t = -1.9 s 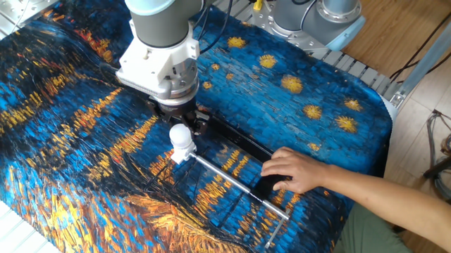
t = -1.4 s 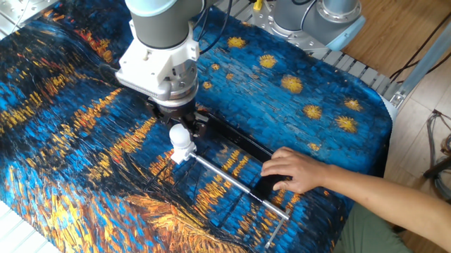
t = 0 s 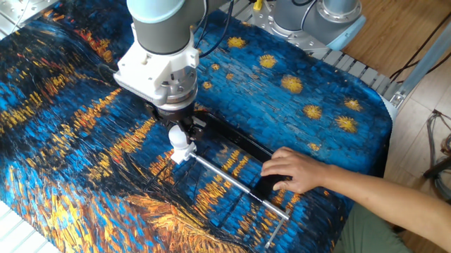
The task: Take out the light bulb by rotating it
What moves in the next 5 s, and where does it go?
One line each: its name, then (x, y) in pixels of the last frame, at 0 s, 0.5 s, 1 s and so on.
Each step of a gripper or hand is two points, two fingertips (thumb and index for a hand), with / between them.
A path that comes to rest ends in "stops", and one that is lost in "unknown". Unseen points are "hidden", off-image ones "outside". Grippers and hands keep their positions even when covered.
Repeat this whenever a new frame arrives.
hand on the right: (273, 188)/(261, 174) (273, 188)/(261, 174) (268, 177)/(261, 172) (268, 181)/(258, 171) (267, 186)/(254, 171) (268, 187)/(255, 171) stops
hand on the left: outside outside outside outside outside outside outside (233, 188)/(213, 182) (197, 145)/(172, 141) (233, 179)/(210, 172) (261, 207)/(241, 197)
gripper: (184, 138)/(175, 133) (175, 135)/(174, 135) (171, 138)/(171, 138) (164, 137)/(163, 136) (165, 137)/(161, 136) (183, 135)/(159, 131) (191, 133)/(166, 127) (190, 127)/(168, 119) (194, 115)/(172, 106) (196, 112)/(175, 103) (194, 115)/(172, 106)

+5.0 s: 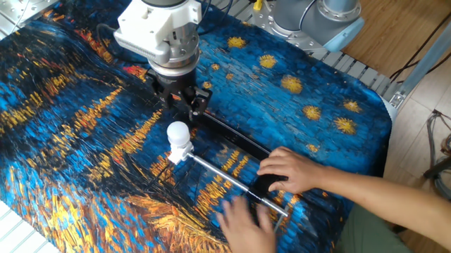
hand on the left: (261, 207)/(241, 197) (271, 210)/(248, 199) (277, 212)/(252, 201) stops
gripper: (194, 115)/(172, 106) (192, 119)/(170, 109) (193, 129)/(170, 119) (189, 129)/(167, 120) (190, 130)/(168, 121) (192, 131)/(171, 122) (193, 132)/(173, 124) (192, 134)/(173, 126) (187, 134)/(175, 129) (178, 133)/(172, 131) (169, 136)/(164, 135)

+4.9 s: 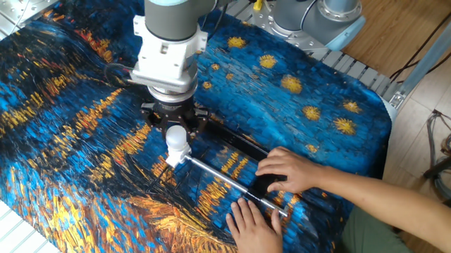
white light bulb: (177, 138) (176, 141) (178, 142) (176, 142) (170, 145) (166, 148) (170, 144) (171, 144) (173, 142) stops
white lamp socket: (178, 155) (176, 157) (175, 160) (174, 160) (171, 163) (172, 164) (175, 161) (176, 160) stops
hand on the right: (268, 189)/(256, 174) (267, 189)/(255, 174) (267, 189)/(255, 174) (266, 189)/(254, 174) (265, 189)/(252, 175) (265, 189)/(252, 175) (267, 190)/(255, 175) (261, 184)/(251, 171) (239, 172)/(225, 160) (212, 169)/(191, 151) (229, 174)/(216, 162)
gripper: (170, 136)/(164, 135) (165, 141)/(164, 141) (171, 144)/(170, 144) (170, 145)/(165, 147) (170, 144)/(149, 152) (173, 141)/(146, 154) (177, 131)/(148, 143) (186, 121)/(157, 123) (193, 121)/(168, 117) (195, 127)/(171, 119) (191, 132)/(169, 122)

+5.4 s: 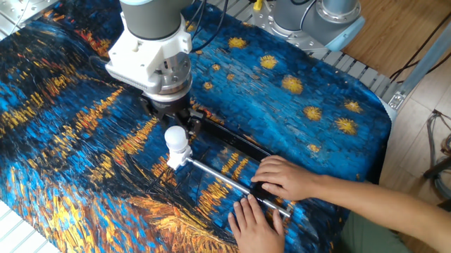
gripper: (190, 135)/(168, 125) (189, 137)/(168, 128) (190, 137)/(171, 128) (190, 138)/(170, 129) (189, 140)/(169, 132) (186, 141)/(171, 133) (185, 139)/(172, 133) (183, 137)/(173, 132) (181, 138)/(172, 135) (181, 138)/(172, 137) (179, 138)/(170, 138)

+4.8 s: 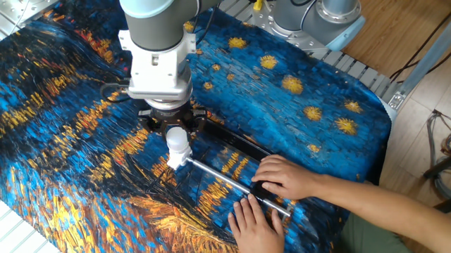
white light bulb: (178, 139) (176, 141) (175, 142) (173, 143) (170, 147) (168, 149) (170, 147) (171, 146) stops
white lamp socket: (179, 157) (178, 158) (176, 160) stops
hand on the right: (262, 186)/(252, 180) (262, 185)/(251, 180) (262, 185)/(250, 180) (261, 185)/(249, 180) (262, 185)/(249, 180) (263, 185)/(250, 180) (263, 185)/(251, 180) (254, 182)/(240, 175) (231, 176)/(209, 162) (213, 171)/(185, 151) (232, 177)/(213, 163)
gripper: (180, 138)/(171, 138) (177, 138)/(169, 139) (172, 141)/(164, 143) (166, 145)/(157, 148) (173, 143)/(150, 155) (177, 138)/(149, 154) (181, 130)/(152, 143) (187, 127)/(158, 131) (191, 128)/(166, 125) (190, 132)/(169, 126) (187, 137)/(167, 129)

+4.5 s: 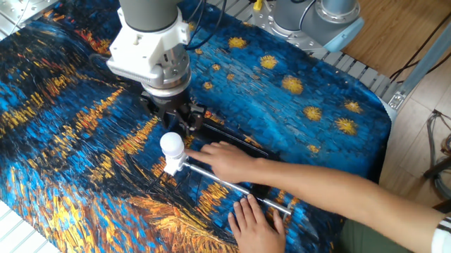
white light bulb: (173, 145) (173, 145) (173, 145) (173, 145) (173, 144) (176, 141) (180, 138) stops
white lamp socket: (175, 162) (176, 162) (176, 162) (176, 162) (176, 162) (178, 160) (181, 157) stops
hand on the right: (213, 171)/(185, 151) (232, 177)/(213, 163) (252, 184)/(241, 176) (260, 186)/(252, 181) (260, 186)/(252, 181) (260, 186)/(253, 181) stops
gripper: (190, 132)/(169, 125) (187, 137)/(167, 129) (187, 141)/(168, 132) (186, 143)/(167, 134) (186, 137)/(167, 128) (190, 129)/(171, 120) (188, 133)/(169, 122) (187, 137)/(168, 126) (185, 142)/(167, 131) (188, 142)/(169, 131) (189, 140)/(170, 129)

